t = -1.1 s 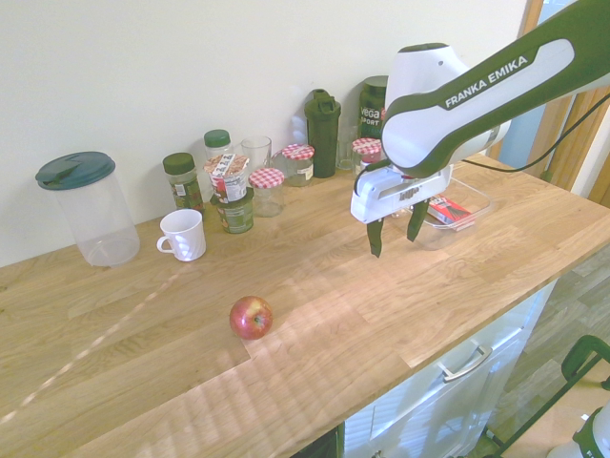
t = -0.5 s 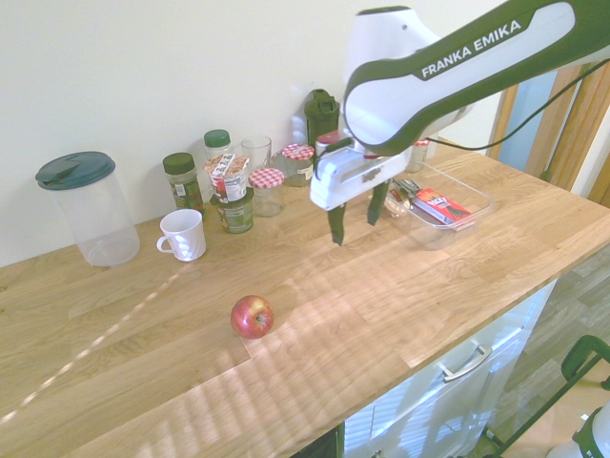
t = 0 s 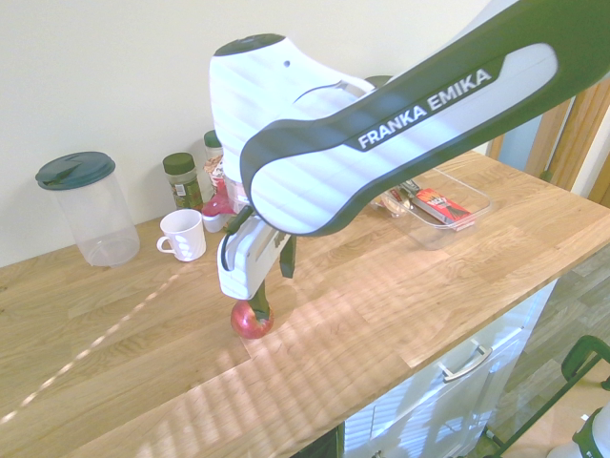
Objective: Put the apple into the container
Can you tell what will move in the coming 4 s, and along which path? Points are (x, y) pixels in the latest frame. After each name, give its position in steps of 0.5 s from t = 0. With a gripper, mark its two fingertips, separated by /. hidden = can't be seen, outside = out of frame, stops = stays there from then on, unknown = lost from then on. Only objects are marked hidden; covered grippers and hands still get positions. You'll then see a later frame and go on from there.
red apple: (252, 317) (252, 317) (252, 317) (260, 298) (307, 213) (411, 181) (443, 180) (434, 195) (427, 208)
robot gripper: (263, 320)/(288, 278) (250, 343)/(271, 300) (243, 348)/(263, 305) (251, 325)/(271, 287) (294, 234)/(320, 205) (395, 199)/(422, 178) (429, 196)/(453, 177) (422, 208)/(445, 192) (416, 219)/(438, 205)

